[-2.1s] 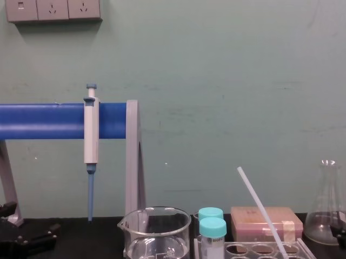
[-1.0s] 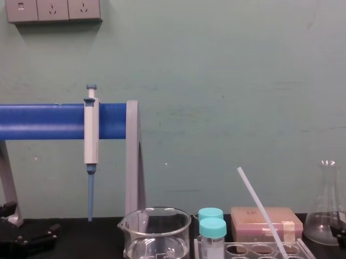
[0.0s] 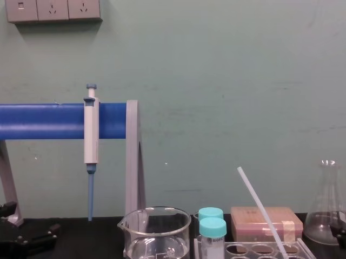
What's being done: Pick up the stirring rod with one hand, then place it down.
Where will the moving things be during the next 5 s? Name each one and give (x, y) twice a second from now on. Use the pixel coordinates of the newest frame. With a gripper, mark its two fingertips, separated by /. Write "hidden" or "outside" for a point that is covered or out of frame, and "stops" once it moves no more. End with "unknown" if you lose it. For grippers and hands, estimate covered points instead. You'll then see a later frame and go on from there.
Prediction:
white translucent stirring rod: (269, 222) (269, 222) (269, 222) (269, 222) (269, 222) (269, 222) (269, 222) (270, 222) (274, 222) (276, 218) (277, 198)
right black gripper: (332, 230)/(345, 209) (309, 209)/(335, 187) (284, 192)/(318, 169) (258, 192)/(286, 171) (244, 195)/(269, 177) (238, 197)/(261, 181) (239, 197)/(260, 182) (242, 194)/(257, 185) (248, 191)/(254, 188) (250, 187)/(254, 185) (252, 165)/(256, 162)

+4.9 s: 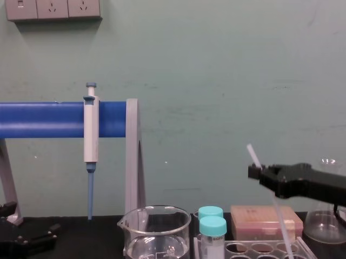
white translucent stirring rod: (275, 204) (282, 173) (289, 141) (298, 148) (299, 155) stops
right black gripper: (250, 172)/(254, 169) (259, 137)/(263, 135) (268, 103)/(273, 100) (278, 109)/(284, 106) (280, 117)/(286, 114) stops

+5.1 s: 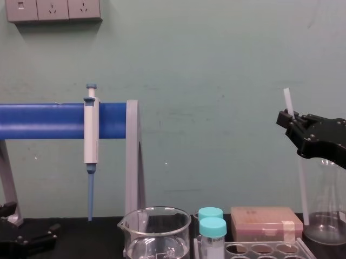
white translucent stirring rod: (298, 156) (285, 156) (281, 164) (277, 172) (275, 182) (275, 197) (274, 212) (275, 216) (271, 220) (268, 222) (268, 222)
right black gripper: (279, 118)/(285, 115) (267, 118)/(273, 115) (263, 126)/(269, 122) (259, 133)/(265, 130) (256, 144)/(262, 141) (256, 160)/(262, 157) (254, 177)/(259, 174) (254, 182)/(259, 179) (251, 182)/(260, 177) (246, 182)/(263, 175) (242, 183)/(267, 172)

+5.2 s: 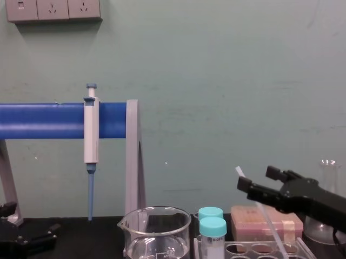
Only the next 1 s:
right black gripper: (240, 183)/(268, 172) (265, 182)/(300, 175) (291, 180)/(331, 178)

